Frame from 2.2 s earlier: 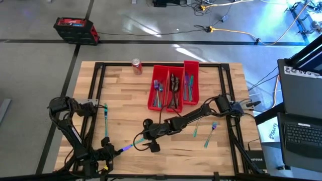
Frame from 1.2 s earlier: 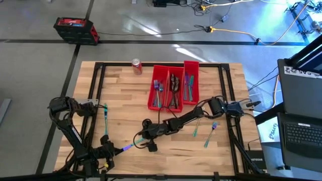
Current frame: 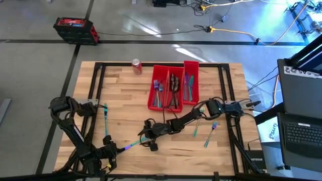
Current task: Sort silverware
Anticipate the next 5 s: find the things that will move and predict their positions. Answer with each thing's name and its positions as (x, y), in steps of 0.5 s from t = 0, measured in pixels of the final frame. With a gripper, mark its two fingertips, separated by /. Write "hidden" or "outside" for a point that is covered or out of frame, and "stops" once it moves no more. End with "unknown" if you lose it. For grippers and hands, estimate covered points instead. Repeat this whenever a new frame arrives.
robot's left gripper: (123, 151)/(123, 151) (123, 153)/(123, 153) (123, 152)/(123, 152) (122, 146)/(122, 146) stops
robot's right gripper: (141, 145)/(139, 137) (144, 147)/(142, 139) (144, 146)/(142, 138) (143, 146)/(142, 137) (143, 146)/(143, 138) (144, 147)/(143, 139) (144, 148)/(144, 140) (146, 147)/(145, 140) (146, 147)/(146, 141) stops

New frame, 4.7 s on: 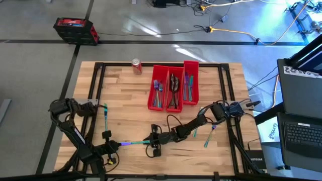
iridescent table knife: (132, 143) (132, 143) (132, 143) (133, 143) (135, 140) (148, 125) (163, 106) (179, 88) (189, 82) (196, 81) (194, 79)
robot's left gripper: (121, 145)/(121, 145) (121, 145)/(121, 145) (120, 143)/(120, 143) (122, 139)/(122, 139) (117, 128)/(117, 128) (109, 121)/(109, 121) (112, 133)/(112, 133) (114, 146)/(114, 146) (124, 138)/(124, 138) (134, 120)/(134, 120) (135, 115)/(135, 115)
robot's right gripper: (147, 145)/(146, 143) (147, 144)/(146, 143) (146, 145)/(146, 143) (146, 145)/(146, 143) (148, 143)/(148, 141) (152, 131)/(152, 129) (171, 109)/(172, 107) (186, 96)/(187, 95) (193, 89)/(195, 89) (197, 90)/(199, 90) (194, 88)/(196, 88)

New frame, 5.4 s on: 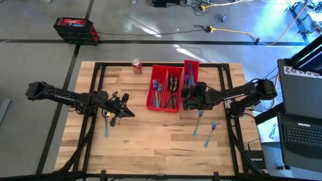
iridescent table knife: (192, 78) (190, 84) (189, 86) (188, 86) stops
robot's left gripper: (135, 116)/(135, 116) (130, 119)/(130, 119) (130, 112)/(130, 112) (132, 110)/(132, 110) (134, 106)/(134, 106) (127, 102)/(127, 102) (118, 111)/(118, 111) (111, 121)/(111, 121) (106, 130)/(106, 130) (105, 132)/(105, 132) (103, 134)/(103, 134)
robot's right gripper: (193, 85)/(194, 85) (191, 86)/(193, 86) (189, 86)/(191, 86) (187, 84)/(191, 85) (189, 81)/(193, 81) (187, 85)/(191, 83) (184, 86)/(188, 85) stops

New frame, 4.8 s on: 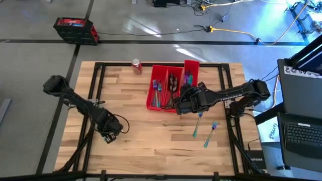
iridescent table knife: (105, 124) (105, 124) (106, 125) (114, 128) (119, 132) (121, 134) stops
robot's left gripper: (105, 134)/(105, 134) (104, 136)/(104, 136) (108, 138)/(108, 138) (128, 138)/(128, 138) (136, 136)/(136, 136) (121, 142)/(121, 142) (118, 143)/(118, 143) (114, 141)/(114, 141) stops
robot's right gripper: (183, 89)/(187, 87) (183, 89)/(187, 87) (183, 89)/(187, 87) (183, 89)/(186, 87) (183, 90)/(186, 88) (182, 90)/(186, 88) (160, 108)/(161, 104) (140, 130)/(139, 124) (128, 130)/(126, 124) stops

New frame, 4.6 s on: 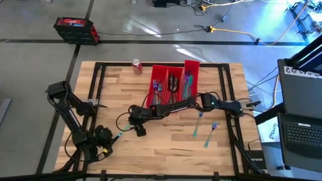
robot's left gripper: (115, 141)/(115, 141) (115, 141)/(115, 141) (115, 141)/(115, 141) (115, 141)/(115, 141) (115, 141)/(115, 141) (116, 138)/(116, 138) (117, 133)/(117, 133) (118, 132)/(118, 132) (120, 139)/(120, 139) (117, 139)/(117, 139) (117, 140)/(117, 140)
robot's right gripper: (130, 129)/(128, 122) (129, 128)/(128, 122) (133, 131)/(132, 124) (139, 136)/(138, 129) (141, 139)/(140, 132) (133, 139)/(133, 132) (132, 138)/(132, 131) (132, 137)/(133, 131) (133, 139)/(133, 133) (131, 139)/(132, 132) (136, 140)/(137, 133)

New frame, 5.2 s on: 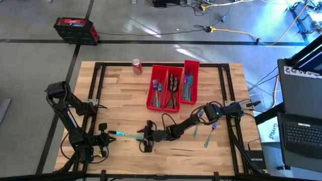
robot's left gripper: (117, 140)/(117, 140) (116, 136)/(116, 136) (114, 134)/(114, 134) (114, 135)/(114, 135) (114, 134)/(114, 134) (114, 134)/(114, 134) (114, 134)/(114, 134) (114, 134)/(114, 134) (115, 134)/(115, 134) (116, 135)/(116, 135) (122, 131)/(122, 131)

